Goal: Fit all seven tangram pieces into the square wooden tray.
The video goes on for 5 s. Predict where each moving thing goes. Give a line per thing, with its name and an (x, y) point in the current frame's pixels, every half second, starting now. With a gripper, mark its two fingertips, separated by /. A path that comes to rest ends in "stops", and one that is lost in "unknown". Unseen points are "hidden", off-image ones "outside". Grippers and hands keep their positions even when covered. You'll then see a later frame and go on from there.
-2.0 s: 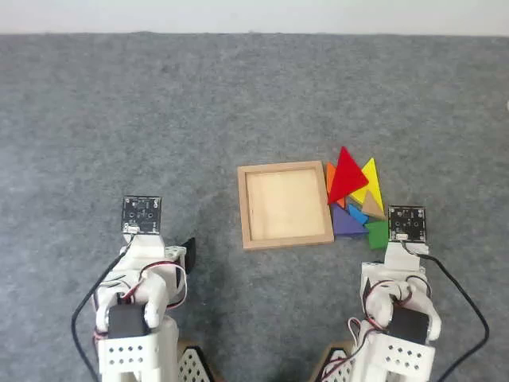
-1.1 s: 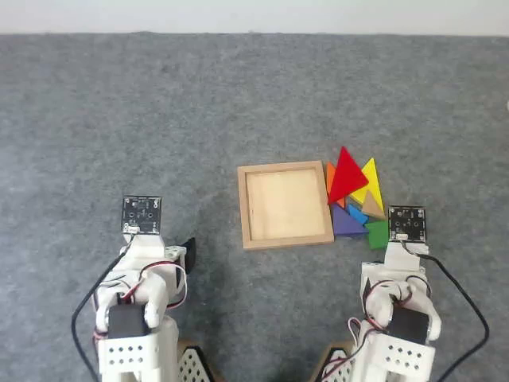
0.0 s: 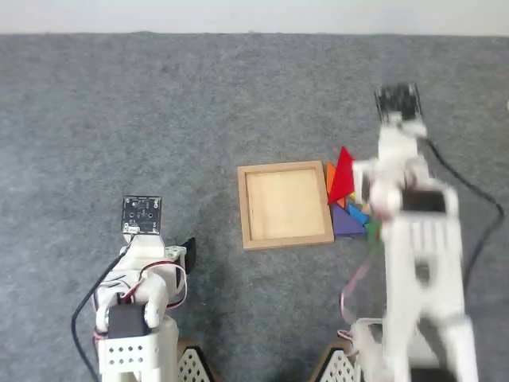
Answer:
square wooden tray: (285, 205) (285, 205) (285, 205) (285, 205) (285, 205) (283, 206) (265, 219) (250, 232) stops
large red triangle: (346, 177) (346, 177) (346, 177) (346, 177) (339, 185) (325, 197) (304, 210) (288, 220) (284, 226) (273, 233) (269, 236)
large yellow triangle: (368, 187) (368, 187) (368, 187) (368, 187) (368, 189) (366, 198) (350, 197) (346, 197) stops
orange parallelogram: (336, 185) (336, 185) (336, 185) (336, 185) (336, 186) (337, 194) hidden (321, 211) hidden hidden hidden
purple triangle: (345, 224) (345, 224) (345, 224) (345, 224) (345, 224) (344, 228) (342, 239) (344, 241) hidden (344, 241) hidden
small blue triangle: (357, 215) (357, 215) (357, 215) (357, 215) (357, 215) (358, 219) (356, 226) (355, 228) hidden (356, 228) hidden
right gripper: (380, 162)/(389, 162) (362, 156)/(370, 155) (349, 153)/(357, 153) (371, 153)/(379, 153) (362, 172)/(370, 171) (344, 180)/(352, 178) (311, 190)/(319, 188) (295, 198)/(303, 195) (293, 203)/(301, 201) (280, 210)/(288, 207) (295, 220)/(303, 216)

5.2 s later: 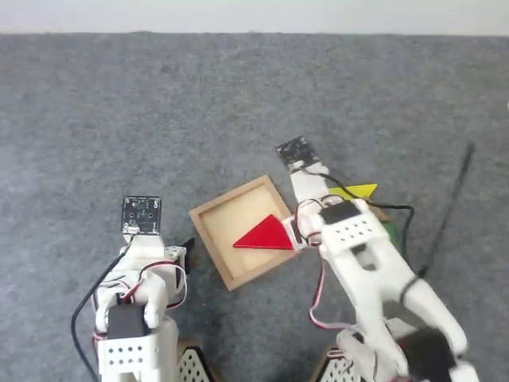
square wooden tray: (250, 232) (250, 232) (250, 232) (249, 232) (249, 232) (248, 231) (247, 228) (261, 209) (275, 201) (285, 197) (285, 197)
large red triangle: (269, 236) (250, 240) (238, 238) (234, 240) (230, 243) (228, 244) (227, 243) (240, 213) (253, 200) (263, 194) (263, 194)
large yellow triangle: (346, 197) (346, 197) (346, 197) (346, 197) (346, 197) (346, 197) (346, 197) hidden hidden (357, 192) (357, 192)
orange parallelogram: hidden (316, 210) (316, 210) hidden hidden hidden hidden (324, 213) (331, 214) (339, 215) (339, 215)
purple triangle: hidden hidden hidden hidden hidden hidden (344, 241) (335, 244) (336, 250) (339, 254) (337, 254)
right gripper: (309, 224)/(317, 221) (275, 239)/(282, 234) (250, 229)/(257, 224) (252, 224)/(258, 219) (259, 221)/(265, 216) (269, 212)/(276, 207) (282, 198)/(289, 194) (301, 192)/(309, 190) (329, 185)/(337, 183) (354, 181)/(362, 180) (361, 193)/(369, 189)

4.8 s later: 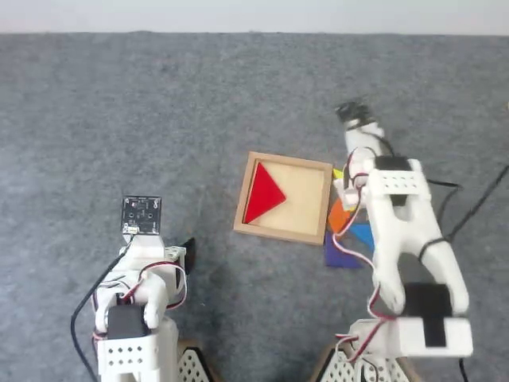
large yellow triangle: (357, 192) (358, 192) (363, 192) (371, 193) (380, 196) (378, 194) (376, 193) (375, 192) hidden (376, 194) (374, 194)
right gripper: (360, 190)/(367, 188) (364, 197)/(371, 192) (371, 198)/(377, 192) (375, 193)/(381, 188) (379, 187)/(387, 184) (376, 193)/(384, 188) (373, 198)/(381, 191) (370, 201)/(380, 192) (366, 196)/(381, 188) (357, 191)/(380, 182) (351, 190)/(379, 177)

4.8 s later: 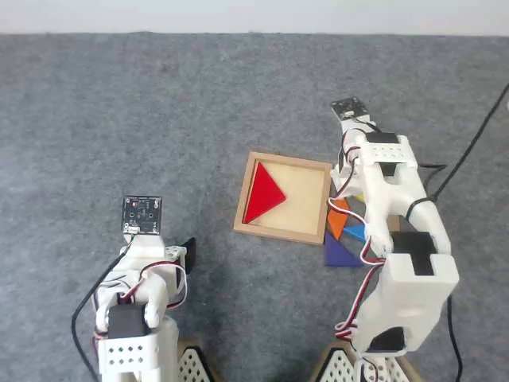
large yellow triangle: (374, 193) (374, 194) (374, 194) (374, 194) (371, 202) (376, 211) (380, 215) (380, 209) (381, 198) (380, 188) (377, 187)
right gripper: (352, 190)/(379, 179) (351, 191)/(380, 175) (354, 193)/(382, 174) (356, 192)/(383, 173) (357, 189)/(384, 171) (365, 189)/(391, 169) (373, 211)/(397, 187) (372, 215)/(397, 192) (367, 198)/(394, 179) (362, 182)/(390, 166) (357, 182)/(385, 166)

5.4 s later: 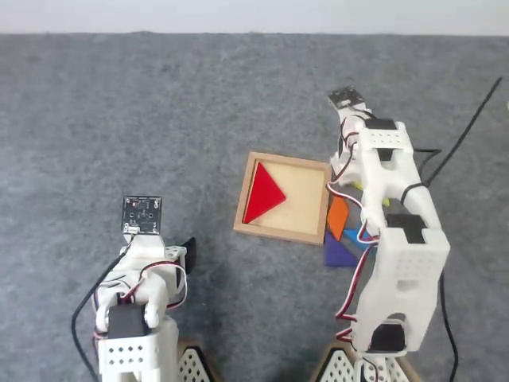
right gripper: (353, 184)/(381, 166) (353, 189)/(380, 169) (354, 193)/(380, 171) (354, 198)/(379, 174) (361, 192)/(387, 170) (363, 189)/(386, 170) (360, 184)/(382, 169) (353, 179)/(379, 166) (347, 177)/(377, 166) stops

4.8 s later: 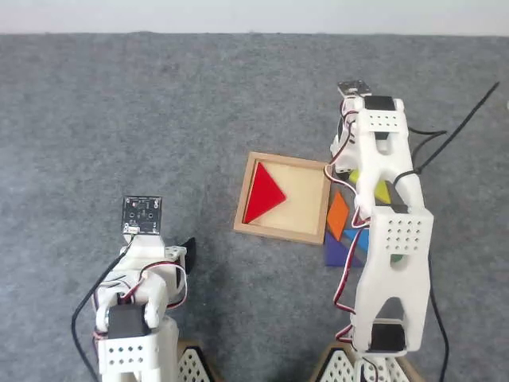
large yellow triangle: (373, 182) (374, 181) (374, 179) (335, 170) (310, 166) (295, 170) hidden hidden hidden (289, 175) (289, 175)
right gripper: (346, 177)/(377, 167) (347, 174)/(376, 164) (349, 171)/(376, 162) (311, 175)/(333, 156) (292, 184)/(305, 157) (284, 193)/(292, 161) (283, 197)/(291, 163) (298, 201)/(309, 169) (323, 208)/(338, 181) (349, 214)/(368, 192) (339, 220)/(361, 201)

